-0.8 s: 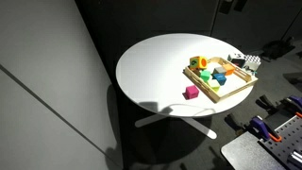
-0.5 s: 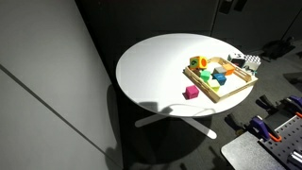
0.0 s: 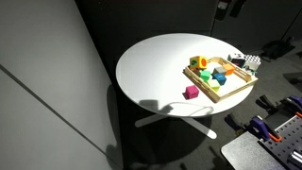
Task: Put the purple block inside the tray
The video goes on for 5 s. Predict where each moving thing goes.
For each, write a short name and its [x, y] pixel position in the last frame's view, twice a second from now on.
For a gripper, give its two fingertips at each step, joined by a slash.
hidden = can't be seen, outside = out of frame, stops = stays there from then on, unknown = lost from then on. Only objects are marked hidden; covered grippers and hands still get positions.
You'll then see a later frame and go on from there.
robot gripper: [218, 20]/[233, 17] [203, 39]/[218, 34] [197, 55]/[212, 48] [191, 70]/[206, 62] [189, 75]/[204, 66] [189, 77]/[204, 69] [189, 81]/[204, 73] [185, 85]/[200, 78] [183, 88]/[198, 81] [184, 90]/[198, 84] [185, 92]/[198, 85]

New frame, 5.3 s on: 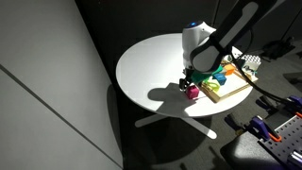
purple block: [192, 92] [192, 92] [191, 89] [194, 83] [203, 78] [213, 74] [219, 72] [219, 75] [220, 77] stops
robot gripper: [185, 93]/[199, 86] [187, 92]/[196, 87] [186, 88]/[195, 84] [189, 81]/[198, 77] [198, 76]/[208, 73] [208, 72]/[218, 68] [213, 69]/[224, 65] [212, 67]/[225, 63] [211, 66]/[226, 62] [207, 63]/[223, 58] [209, 61]/[226, 56]

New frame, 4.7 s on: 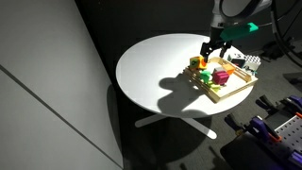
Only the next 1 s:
robot gripper: [205, 62]/[221, 57] [211, 61]/[228, 56] [219, 60]/[236, 54]

